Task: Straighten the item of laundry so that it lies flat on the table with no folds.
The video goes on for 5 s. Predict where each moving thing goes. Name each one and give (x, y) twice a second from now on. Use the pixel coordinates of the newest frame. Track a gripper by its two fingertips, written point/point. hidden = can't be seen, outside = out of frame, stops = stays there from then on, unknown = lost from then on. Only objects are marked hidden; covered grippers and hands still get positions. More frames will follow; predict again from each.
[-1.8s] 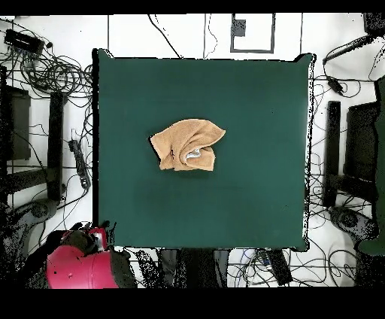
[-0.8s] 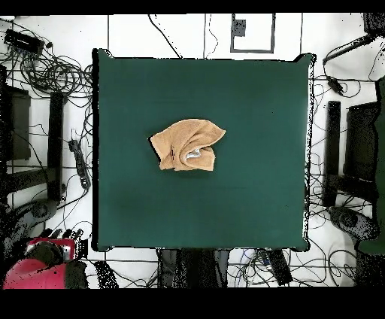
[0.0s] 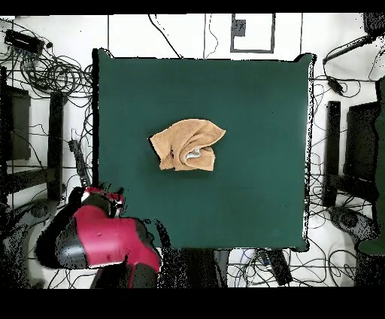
gripper: (108, 182)/(121, 187) (116, 176)/(129, 179) (115, 193)/(126, 195) (116, 189)/(128, 192) (123, 171)/(136, 174) (126, 156)/(139, 160) (132, 142)/(146, 146) (146, 140)/(160, 144) (150, 147)/(162, 151) (150, 153)/(162, 156) (141, 156)/(153, 159)

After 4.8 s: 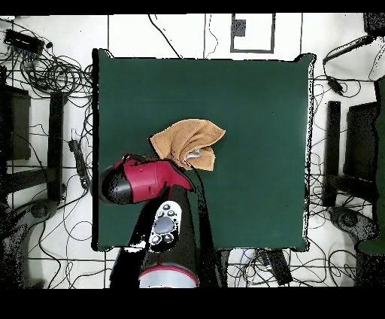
gripper: (145, 156)/(156, 158) (141, 154)/(152, 157) (144, 149)/(156, 151) (151, 148)/(162, 150) (149, 150)/(160, 151) (140, 144)/(152, 145) (145, 132)/(158, 134) (152, 131)/(165, 134) (150, 135)/(162, 137) (146, 139)/(158, 141) (148, 139)/(160, 141)

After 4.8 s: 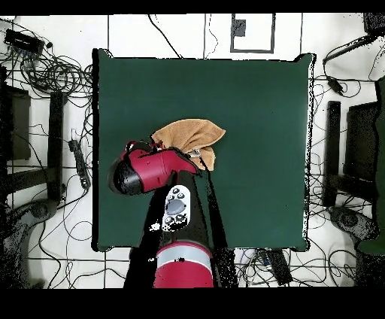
tan towel: (187, 145) (187, 145) (186, 144) (180, 142) (163, 138) (155, 138) (153, 138) (139, 141) (126, 154) (127, 158) (128, 159)
gripper: (147, 139)/(159, 141) (152, 140)/(162, 141) (159, 139)/(159, 139) (145, 140)/(145, 140) (122, 143)/(122, 143) (114, 146)/(114, 146) (113, 146)/(113, 146) (102, 149)/(102, 149) (96, 169)/(96, 169) (88, 145)/(102, 147) (87, 141)/(102, 143)

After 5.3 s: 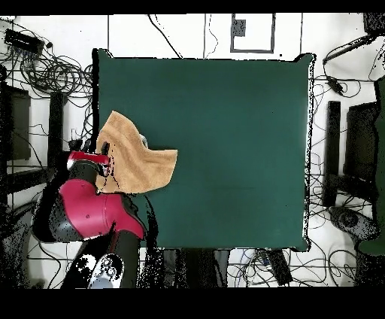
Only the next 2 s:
gripper: (90, 139)/(105, 142) (134, 123)/(149, 129) (149, 117)/(164, 124) (127, 129)/(142, 134) (109, 140)/(123, 144)

